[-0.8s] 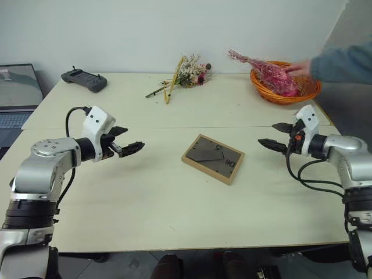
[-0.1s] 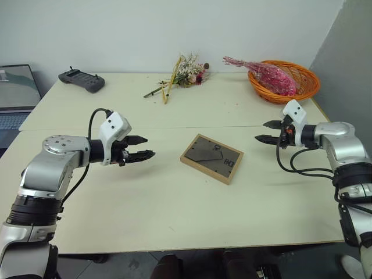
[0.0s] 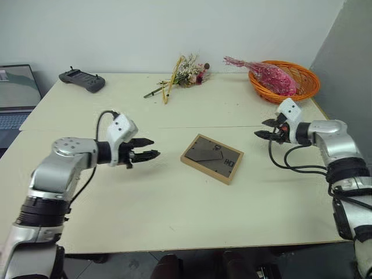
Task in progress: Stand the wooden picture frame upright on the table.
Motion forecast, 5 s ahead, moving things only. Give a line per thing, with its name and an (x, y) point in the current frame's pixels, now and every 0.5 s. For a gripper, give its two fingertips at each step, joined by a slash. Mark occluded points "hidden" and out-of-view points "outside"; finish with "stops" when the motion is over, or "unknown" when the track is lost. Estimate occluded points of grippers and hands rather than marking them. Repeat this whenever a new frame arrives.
wooden picture frame: (212, 159) (212, 159) (201, 161) (190, 163) (190, 163) (187, 165) (185, 167) (187, 165) (184, 152) (183, 141) (186, 142)
left gripper: (160, 153)/(154, 142) (184, 162)/(182, 160) (178, 159)/(176, 157) (171, 156)/(170, 154) (162, 162)/(159, 163) (173, 165)/(169, 168) (183, 170)/(179, 173) (185, 170)/(181, 174) (182, 159)/(179, 163) (179, 150)/(176, 154) (182, 150)/(179, 154)
right gripper: (254, 133)/(262, 123) (239, 138)/(241, 136) (224, 151)/(226, 149) (209, 164)/(210, 162) (211, 157)/(212, 155) (205, 157)/(207, 155) (201, 156)/(203, 154) (204, 152)/(206, 150) (201, 139)/(206, 130) (184, 141)/(191, 122) (184, 152)/(191, 128)

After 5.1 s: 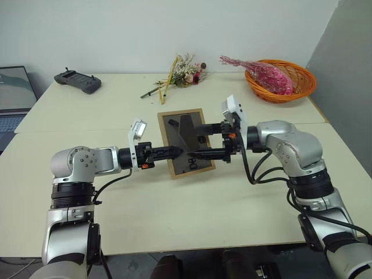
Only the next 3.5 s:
wooden picture frame: (187, 143) (189, 150) (196, 157) (199, 160) (202, 141) (205, 116) (195, 132) (194, 135)
left gripper: (183, 151)/(180, 155) (182, 156)/(178, 159) (187, 162)/(183, 165) (190, 165)/(186, 168) (183, 159)/(172, 156) (174, 151)/(155, 140) (179, 149)/(158, 137) (177, 149)/(157, 137)
right gripper: (187, 154)/(194, 129) (226, 150)/(231, 121) (217, 143)/(215, 118) (205, 142)/(202, 134) (203, 139)/(204, 133) (203, 135)/(209, 127) (194, 150)/(200, 143) (210, 163)/(218, 150)

